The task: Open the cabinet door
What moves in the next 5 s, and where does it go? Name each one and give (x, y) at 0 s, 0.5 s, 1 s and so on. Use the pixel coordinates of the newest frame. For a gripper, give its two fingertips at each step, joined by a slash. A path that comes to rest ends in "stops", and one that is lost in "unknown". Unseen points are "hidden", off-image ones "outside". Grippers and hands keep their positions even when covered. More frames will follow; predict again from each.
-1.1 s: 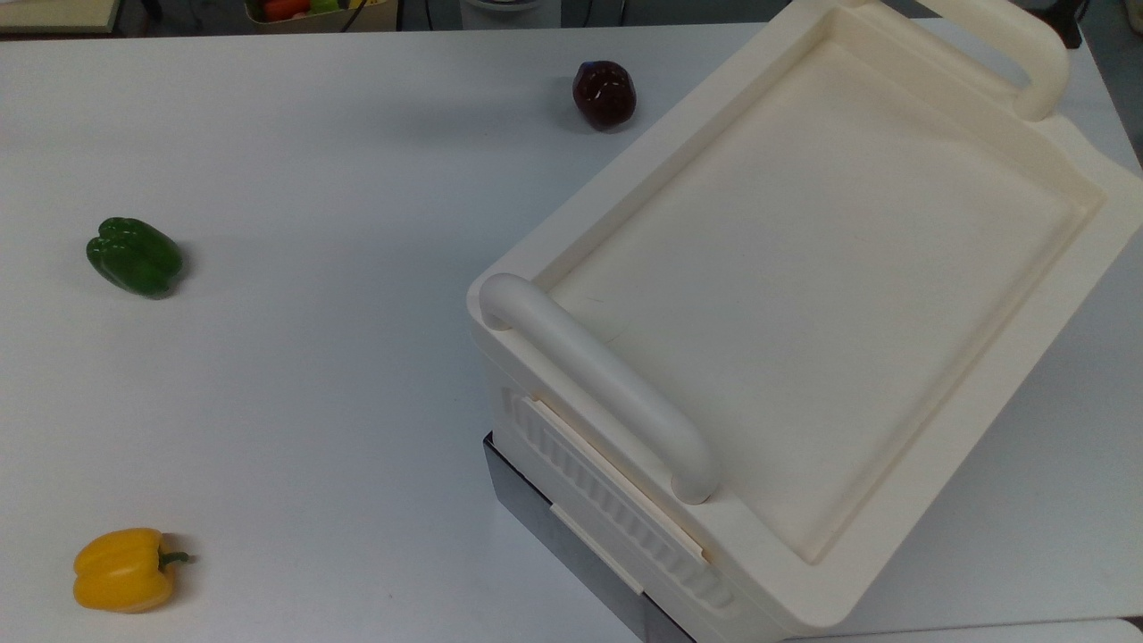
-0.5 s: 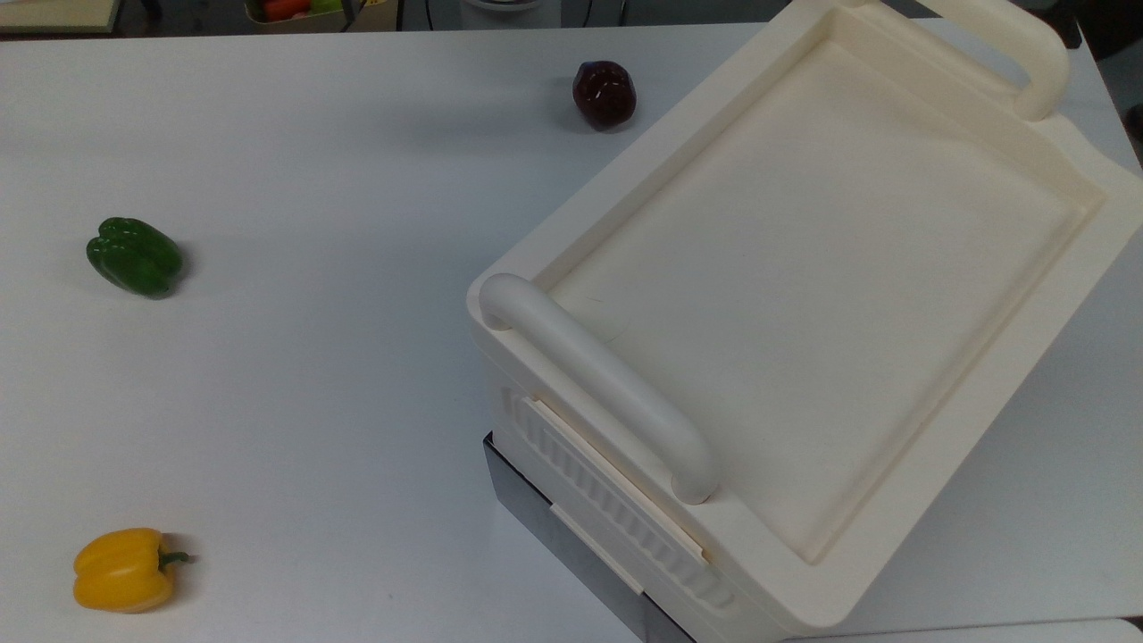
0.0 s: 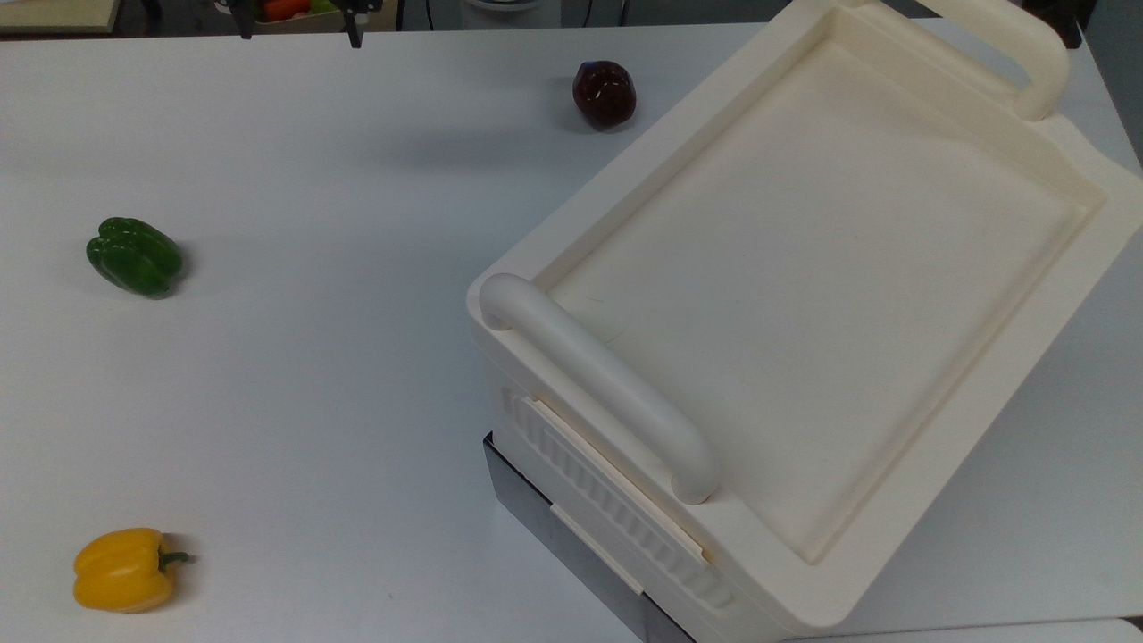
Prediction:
white cabinet door with copper handle: hidden hidden hidden hidden hidden hidden hidden (656, 158) (577, 131) (532, 126) (506, 128)
gripper: (259, 40)/(357, 46) (355, 94)/(449, 70) (502, 118)/(578, 84) (620, 145)/(694, 104) (715, 159)/(752, 135) (735, 150)/(749, 141) (734, 148)/(748, 138) (674, 110)/(688, 100) (541, 56)/(553, 50) (386, 19)/outside outside

